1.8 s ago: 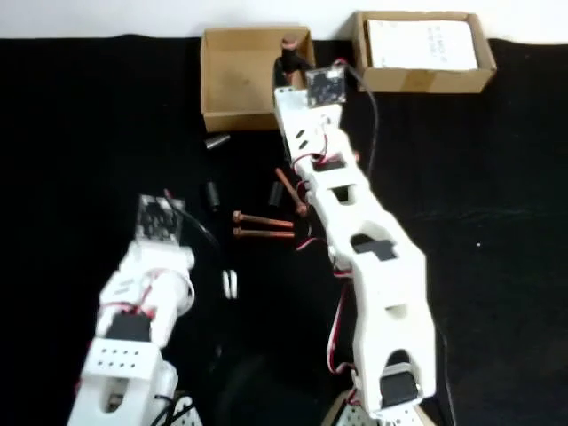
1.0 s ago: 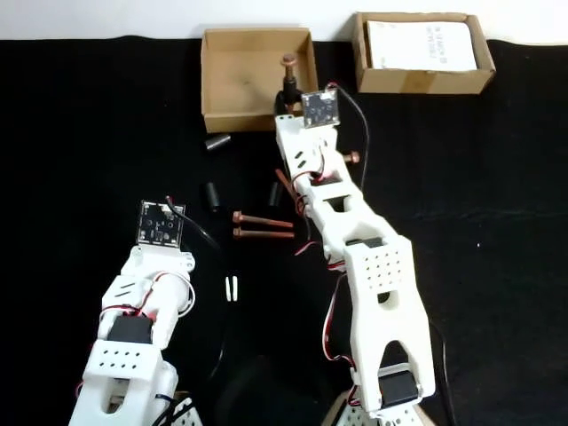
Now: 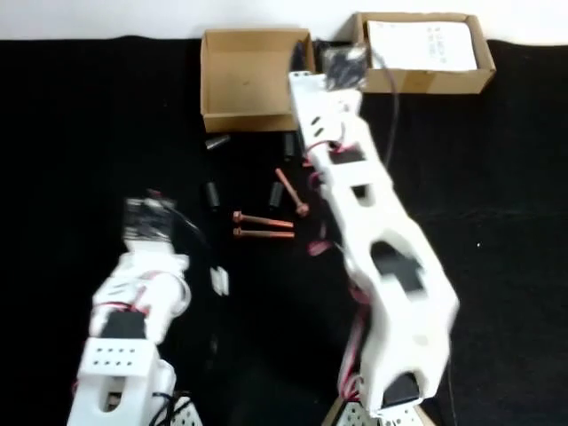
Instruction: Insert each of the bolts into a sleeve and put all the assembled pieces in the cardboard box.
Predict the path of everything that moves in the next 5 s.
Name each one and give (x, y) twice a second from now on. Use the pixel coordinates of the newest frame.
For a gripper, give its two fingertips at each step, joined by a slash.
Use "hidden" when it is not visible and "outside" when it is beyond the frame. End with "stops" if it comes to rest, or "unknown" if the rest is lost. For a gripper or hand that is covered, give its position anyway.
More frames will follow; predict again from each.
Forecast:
left gripper: (149, 233)/(158, 233) (142, 245)/(152, 246) (142, 252)/(153, 252) (144, 246)/(156, 247) (145, 242)/(157, 243) (145, 242)/(157, 243) (145, 242)/(157, 243) (188, 210)/(203, 213) (285, 176)/(305, 185) (312, 164)/(334, 180) (316, 158)/(337, 179)
right gripper: (298, 42)/(344, 41) (282, 124)/(320, 121) (268, 183)/(300, 181) (265, 193)/(292, 193) (265, 198)/(286, 198) (270, 200)/(287, 200) (272, 187)/(288, 187) (373, 135)/(390, 138) (470, 157)/(486, 165) (487, 174)/(502, 182) (485, 180)/(501, 188)

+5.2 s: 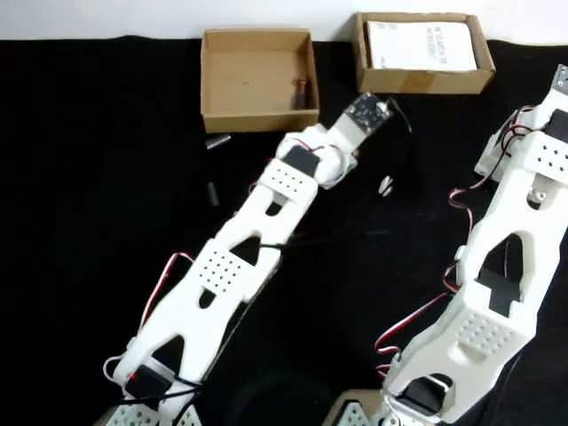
copper bolt: (332, 160) hidden hidden hidden hidden (189, 282) (189, 282) (188, 282) (181, 281) (170, 215) (187, 181)
black sleeve: hidden hidden hidden hidden hidden hidden hidden hidden (347, 260) (297, 221) (283, 206)
left gripper: (315, 156)/(335, 178) (322, 156)/(328, 169) (316, 167)/(322, 178) (293, 187)/(301, 196) (221, 245)/(232, 250) (193, 262)/(203, 267) (190, 263)/(201, 268) (188, 264)/(199, 269) (181, 264)/(191, 268) (164, 207)/(178, 210) (176, 165)/(194, 170)
right gripper: (485, 180)/(501, 188) (486, 180)/(501, 188) (486, 180)/(501, 188) (482, 187)/(498, 193) (458, 209)/(475, 213) (439, 239)/(456, 241) (433, 259)/(451, 260) (410, 273)/(427, 272) (349, 264)/(369, 259) (285, 226)/(307, 218) (271, 210)/(294, 199)

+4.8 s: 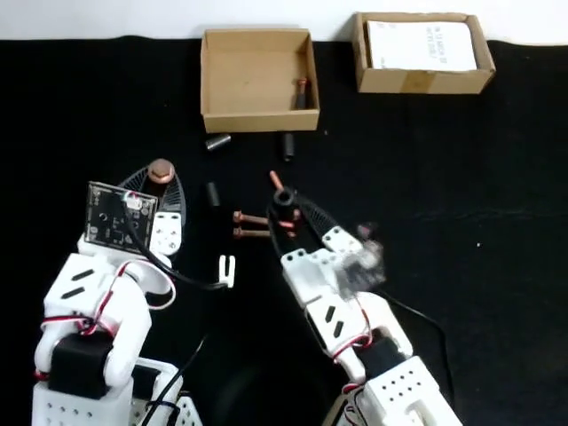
copper bolt: (163, 185) (222, 173) (274, 166) (275, 165) (276, 160) (284, 167) (285, 168) (280, 160) (280, 164) (280, 190) (287, 206)
left gripper: (153, 171)/(170, 175) (212, 157)/(230, 163) (264, 147)/(283, 156) (266, 148)/(284, 156) (267, 144)/(286, 152) (275, 151)/(294, 159) (276, 152)/(295, 160) (271, 143)/(290, 151) (272, 148)/(290, 155) (269, 177)/(288, 185) (250, 193)/(291, 216)
right gripper: (272, 209)/(296, 197) (271, 213)/(293, 202) (270, 217)/(290, 207) (270, 217)/(290, 207) (270, 217)/(290, 207) (270, 217)/(290, 207) (270, 217)/(290, 207) (270, 217)/(290, 207) (270, 217)/(290, 207) (270, 217)/(290, 208) (276, 211)/(297, 201)

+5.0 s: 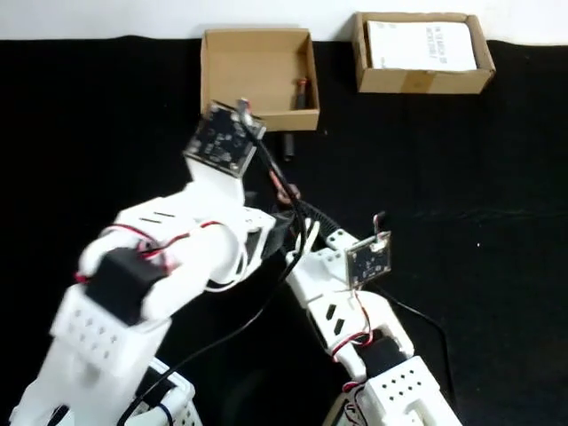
copper bolt: (287, 206) (288, 163) (290, 121) (291, 78) hidden hidden hidden hidden hidden hidden hidden
black sleeve: (286, 209) (287, 165) (289, 120) (290, 75) hidden hidden hidden hidden hidden hidden hidden
left gripper: (250, 193)/(291, 216) (204, 204)/(243, 218) (158, 215)/(195, 220) (112, 225)/(146, 223) (115, 223)/(148, 218) (119, 221)/(149, 214) (107, 224)/(133, 215) (91, 228)/(114, 217) stops
right gripper: (276, 211)/(297, 201) (277, 165)/(298, 157) (278, 118)/(299, 113) (280, 72)/(300, 69) (286, 83)/(312, 81) (293, 94)/(324, 92) (254, 143)/(287, 137) (204, 201)/(237, 191) (199, 203)/(233, 191) (194, 199)/(228, 200) (197, 200)/(229, 204)

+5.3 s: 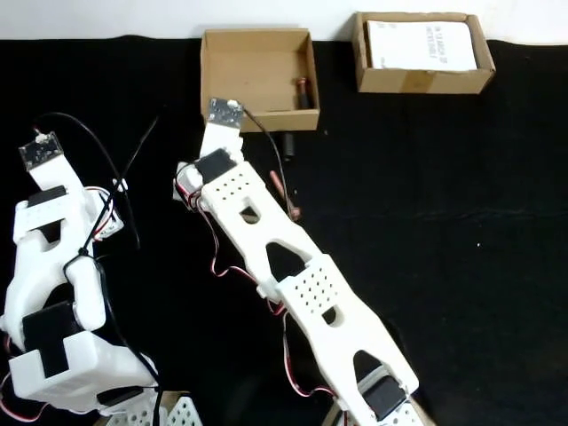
copper bolt: hidden hidden hidden hidden (266, 245) hidden (266, 245) (266, 245) (266, 245) (266, 247) (263, 259)
left gripper: (91, 228)/(114, 217) (91, 228)/(114, 217) (91, 228)/(114, 217) (91, 228)/(114, 217) (91, 228)/(114, 217) (91, 224)/(115, 212) (94, 204)/(120, 192) (183, 192)/(208, 185) (251, 211)/(275, 202) (252, 217)/(276, 207) (245, 210)/(267, 202)
right gripper: (199, 201)/(229, 206) (199, 202)/(228, 208) (206, 210)/(227, 212) (207, 226)/(226, 224) (208, 243)/(225, 236) (222, 230)/(238, 224) (231, 195)/(248, 190) (356, 159)/(373, 161) (426, 181)/(442, 188) (418, 184)/(434, 192) (412, 181)/(428, 188)

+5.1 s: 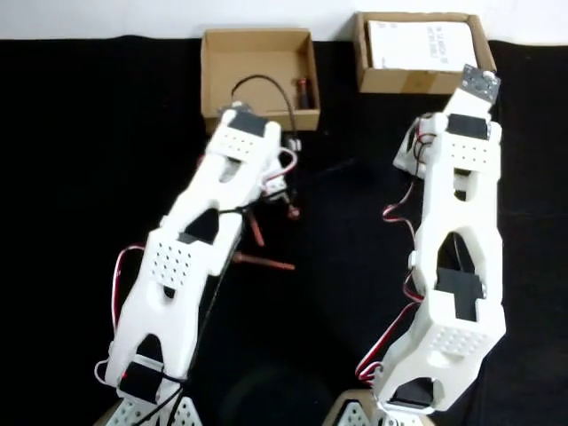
copper bolt: (251, 218) hidden (235, 211) (236, 189) (237, 154) (245, 158) (252, 162) (268, 168) (282, 174) (282, 180) (277, 184)
left gripper: (243, 209)/(265, 201) (229, 199)/(247, 201) (231, 196)/(243, 198) (232, 178)/(243, 180) (232, 145)/(244, 147) (237, 145)/(253, 150) (241, 145)/(261, 153) (257, 152)/(277, 160) (272, 161)/(292, 168) (272, 167)/(291, 176) (264, 170)/(286, 178)
right gripper: (411, 180)/(427, 187) (398, 187)/(414, 193) (399, 189)/(415, 193) (402, 201)/(419, 204) (397, 219)/(415, 221) (343, 218)/(364, 214) (290, 217)/(314, 208) (278, 218)/(300, 209) (276, 219)/(297, 210) stops

